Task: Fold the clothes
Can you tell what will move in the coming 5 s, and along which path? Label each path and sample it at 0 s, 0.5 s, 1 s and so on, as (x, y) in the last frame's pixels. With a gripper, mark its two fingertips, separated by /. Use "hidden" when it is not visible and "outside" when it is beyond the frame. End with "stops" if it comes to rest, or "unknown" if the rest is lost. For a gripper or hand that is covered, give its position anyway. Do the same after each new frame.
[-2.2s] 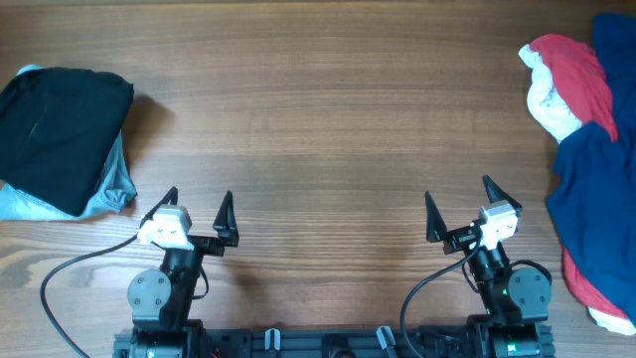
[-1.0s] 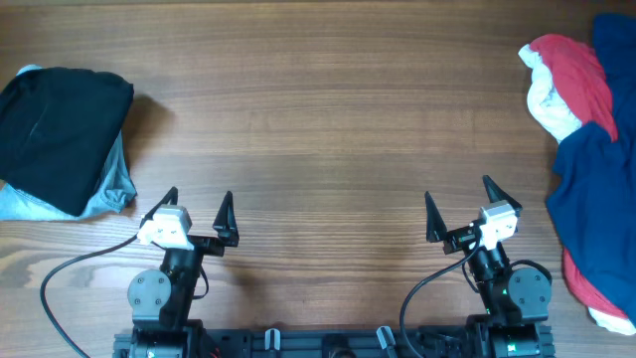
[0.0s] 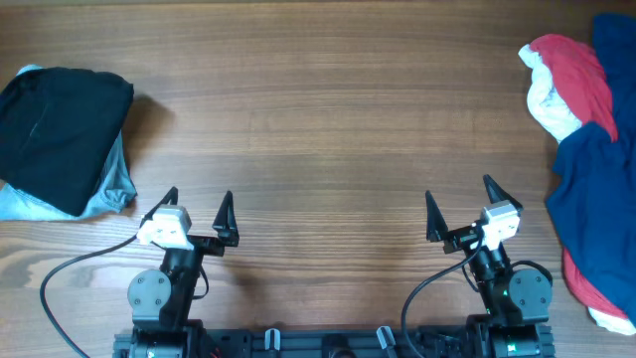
blue polo shirt: (606, 184) (606, 184) (606, 184) (606, 184) (579, 163) (526, 150) (479, 151) (479, 151) (472, 146) (398, 141) (352, 140)
red and white shirt: (590, 164) (590, 164) (590, 164) (590, 164) (590, 164) (576, 171) (556, 181) (556, 181) (555, 182) (550, 210) (547, 229)
robot's left gripper: (177, 189)/(228, 193) (177, 194)/(225, 192) (185, 198)/(232, 184) (187, 199)/(233, 185) (187, 199)/(233, 185) (187, 199)/(233, 185) (194, 180)/(238, 169) (314, 165)/(350, 166) (357, 164)/(357, 164) (163, 99)/(170, 94) (252, 200)/(287, 184)
robot's right gripper: (430, 193)/(482, 177) (456, 161)/(512, 158) (477, 131)/(527, 141) (549, 170)/(573, 185) (566, 111)/(567, 111) (339, 145)/(340, 145) (394, 98)/(440, 97) (466, 123)/(519, 136) (465, 131)/(518, 144) (478, 147)/(530, 166) (478, 149)/(530, 168)

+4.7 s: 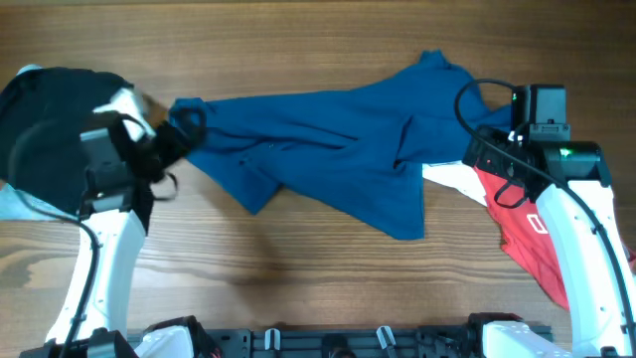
blue polo shirt: (352, 140) (352, 140) (341, 140) (321, 139) (301, 138) (340, 132) (339, 134) (317, 142) stops
red and white shirt: (547, 229) (547, 229) (547, 227) (547, 221) (547, 216) (582, 201) (583, 207) (586, 201) stops
robot's left gripper: (168, 133)/(202, 111) (270, 204)/(304, 186) (241, 191)/(241, 191) (197, 227)/(233, 197) (255, 218)/(294, 200) (276, 209)/(313, 194) (242, 200)/(276, 176) (188, 219)/(226, 193) (173, 212)/(210, 191) (214, 205)/(232, 198) (223, 223)/(223, 223)
robot's right gripper: (477, 149)/(529, 168) (478, 149)/(530, 168) (478, 150)/(530, 169) (482, 173)/(490, 175) (439, 164)/(446, 164) (588, 147)/(597, 160) (519, 100)/(537, 115) (492, 129)/(515, 143) (492, 134)/(516, 148) (492, 135)/(516, 149) (481, 171)/(505, 186)

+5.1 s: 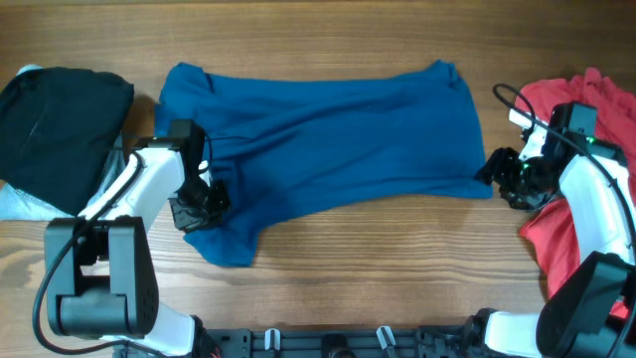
blue polo shirt: (317, 145) (317, 146) (317, 148) (317, 137) (330, 136) (346, 150) (345, 133) (344, 117) (341, 87) (335, 39) (330, 62)
robot's left gripper: (221, 227)/(221, 227) (218, 224)/(218, 224) (218, 223)/(218, 222) (208, 185)/(208, 185) (121, 120)/(121, 120) (187, 45)/(187, 45) outside (140, 36)/(140, 36) (81, 46)/(81, 46) outside (156, 25)/(156, 25)
robot's right gripper: (477, 177)/(501, 193) (462, 169)/(480, 191) (464, 184)/(465, 186) (498, 145)/(498, 146) (628, 94)/(628, 94) (541, 50)/(541, 50) (607, 5)/(607, 5) (613, 34)/(613, 34) outside outside (596, 27)/(597, 28)

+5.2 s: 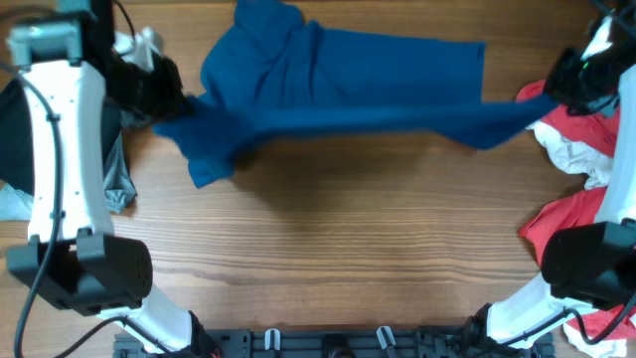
blue polo shirt: (328, 89) (327, 142) (334, 152) (334, 127) (334, 127) (333, 128) (321, 131) (310, 133) stops
robot's left gripper: (193, 114)/(193, 114) (230, 243)/(230, 243) (205, 249)/(205, 249) (209, 163)/(209, 163) (168, 181)/(193, 156) (175, 201)/(195, 181) (128, 188)/(129, 187) (187, 194)/(204, 178) (209, 202)/(226, 185) (216, 110)/(217, 109) (177, 216)/(214, 186)
robot's right gripper: (552, 102)/(553, 102) (519, 214)/(519, 214) (547, 222)/(547, 222) (522, 171)/(524, 172) (508, 161)/(519, 170) (506, 162)/(517, 171) stops

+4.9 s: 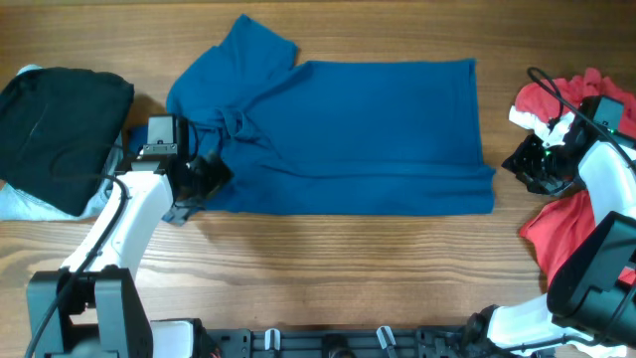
robot's left gripper: (190, 210)/(225, 179) (178, 206)/(201, 191) (184, 199)/(184, 199) (177, 206)/(200, 195) (186, 200)/(186, 200) (154, 193)/(154, 193) (210, 196)/(223, 191) (178, 207)/(194, 199) (144, 234)/(157, 224) (193, 189)/(210, 180) (203, 197)/(222, 188)
robot's right gripper: (505, 165)/(516, 174) (505, 165)/(516, 174) (505, 165)/(516, 174) (505, 165)/(516, 175) (505, 165)/(516, 175) (503, 165)/(515, 175) (449, 172)/(461, 175) (443, 183)/(456, 190) (454, 180)/(467, 188) (463, 150)/(478, 159) (468, 146)/(487, 156)

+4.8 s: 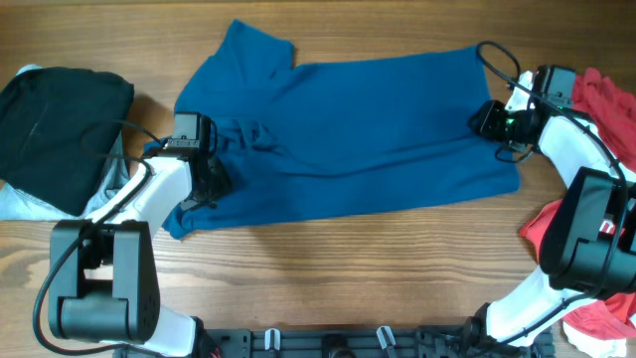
blue polo shirt: (323, 135) (323, 138) (320, 154) (318, 163) stops
robot's left gripper: (204, 197)/(222, 188) (199, 204)/(220, 195) (173, 221)/(197, 207) (183, 213)/(207, 197) (183, 212)/(207, 196) (173, 190)/(202, 169) (247, 167)/(267, 150) (259, 162)/(259, 162) (240, 219)/(261, 202) (237, 180)/(260, 169) (244, 177)/(244, 177)
robot's right gripper: (471, 121)/(489, 130) (476, 172)/(497, 183) (480, 193)/(506, 208) (384, 214)/(408, 204) (367, 198)/(391, 188) (401, 171)/(436, 168) (402, 195)/(435, 196) stops

